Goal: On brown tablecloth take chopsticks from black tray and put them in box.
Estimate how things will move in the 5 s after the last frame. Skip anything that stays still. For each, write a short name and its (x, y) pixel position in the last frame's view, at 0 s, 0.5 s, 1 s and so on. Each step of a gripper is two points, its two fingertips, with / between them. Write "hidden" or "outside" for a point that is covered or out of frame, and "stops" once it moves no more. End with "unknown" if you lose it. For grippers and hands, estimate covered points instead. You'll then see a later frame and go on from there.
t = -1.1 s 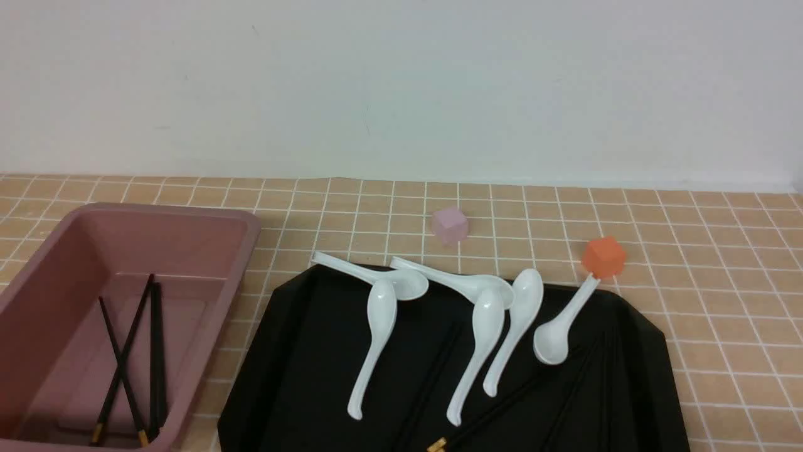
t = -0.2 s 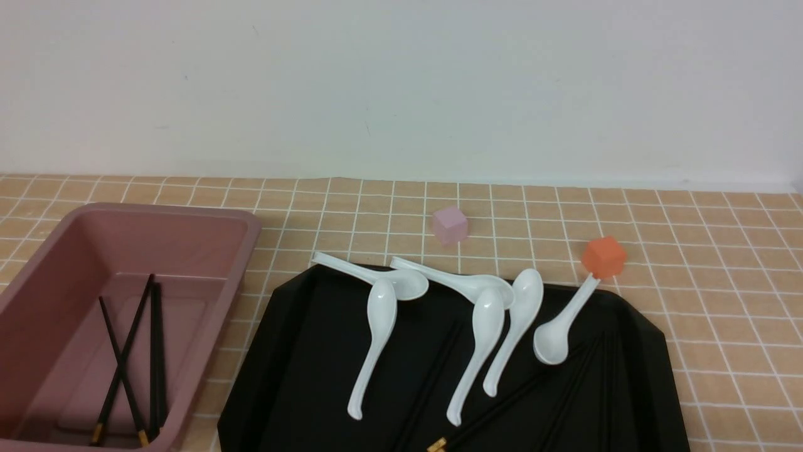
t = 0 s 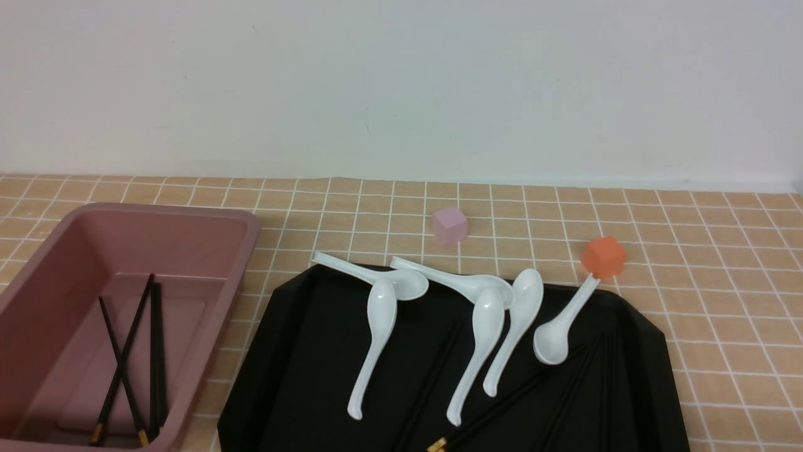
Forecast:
black chopstick with gold band: (424, 393) (424, 393) (424, 393) (424, 393) (424, 393) (424, 393) (424, 393) (389, 369) (324, 324) (259, 279) (84, 283)
black chopstick with gold band: (430, 394) (430, 394) (430, 394) (430, 394) (430, 394) (430, 394) (430, 394) (396, 370) (330, 325) (265, 280) (89, 283)
robot's left gripper: outside outside outside outside outside outside outside outside outside (264, 344)/(279, 344) (71, 343)/(86, 338)

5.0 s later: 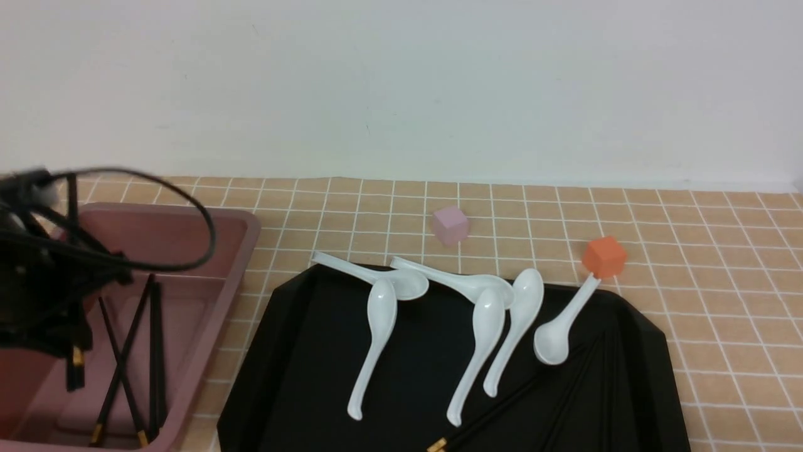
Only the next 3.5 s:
black chopstick with gold band: (72, 284) (136, 360) stops
black chopstick with gold band: (77, 284) (177, 353) stops
robot's left gripper: (74, 348)/(89, 343) (73, 376)/(109, 366) (138, 393)/(138, 393) outside outside outside outside outside

